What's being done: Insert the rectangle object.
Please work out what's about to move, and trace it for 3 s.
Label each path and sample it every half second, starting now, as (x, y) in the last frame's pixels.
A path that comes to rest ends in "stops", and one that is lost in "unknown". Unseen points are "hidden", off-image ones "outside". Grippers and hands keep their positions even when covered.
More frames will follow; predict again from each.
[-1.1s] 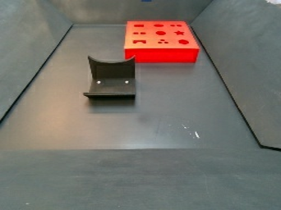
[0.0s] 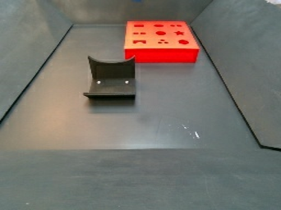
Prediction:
blue rectangular peg: (137, 1) (136, 5) (135, 10) (137, 12) (138, 12) stops

